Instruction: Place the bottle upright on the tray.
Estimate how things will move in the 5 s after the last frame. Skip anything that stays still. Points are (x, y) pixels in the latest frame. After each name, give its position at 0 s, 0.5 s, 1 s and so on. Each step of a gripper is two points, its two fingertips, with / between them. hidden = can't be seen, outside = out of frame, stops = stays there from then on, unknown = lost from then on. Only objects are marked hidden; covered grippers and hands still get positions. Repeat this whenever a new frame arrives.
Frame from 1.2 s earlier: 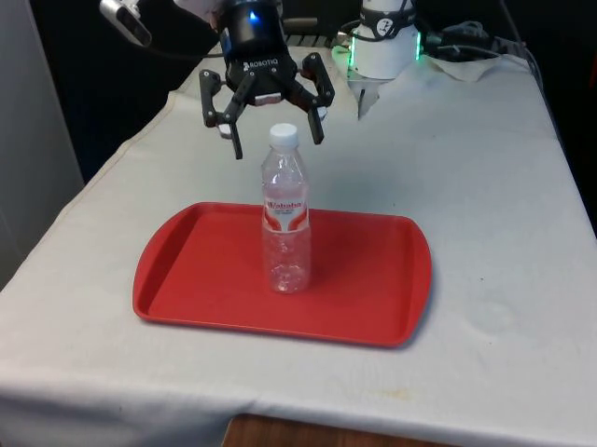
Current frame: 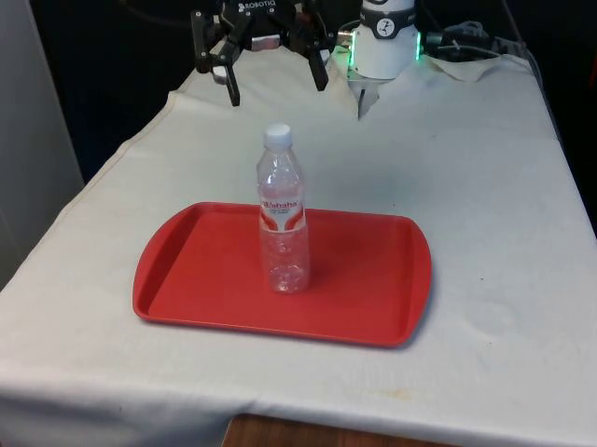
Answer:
black two-finger gripper: (235, 104)/(321, 89) (237, 90)/(323, 74) (226, 78)/(312, 64) (215, 79)/(299, 68) (204, 80)/(287, 71) (197, 81)/(278, 75) (193, 82)/(271, 77) (191, 83)/(266, 79) (189, 84)/(261, 80) (188, 85)/(257, 80) (188, 85)/(252, 80)

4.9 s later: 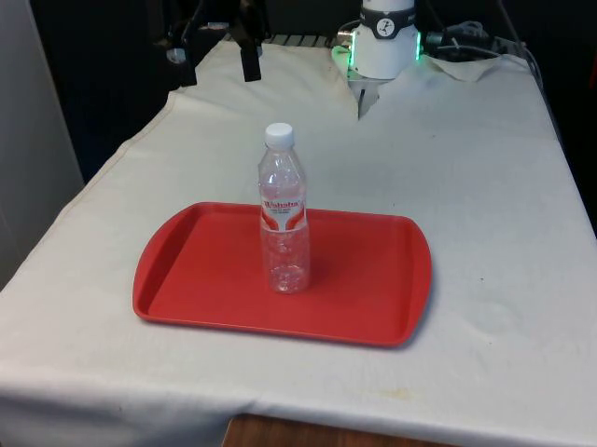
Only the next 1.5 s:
black two-finger gripper: (188, 85)/(253, 80) (188, 84)/(247, 78) (193, 76)/(247, 69) (198, 69)/(246, 60)

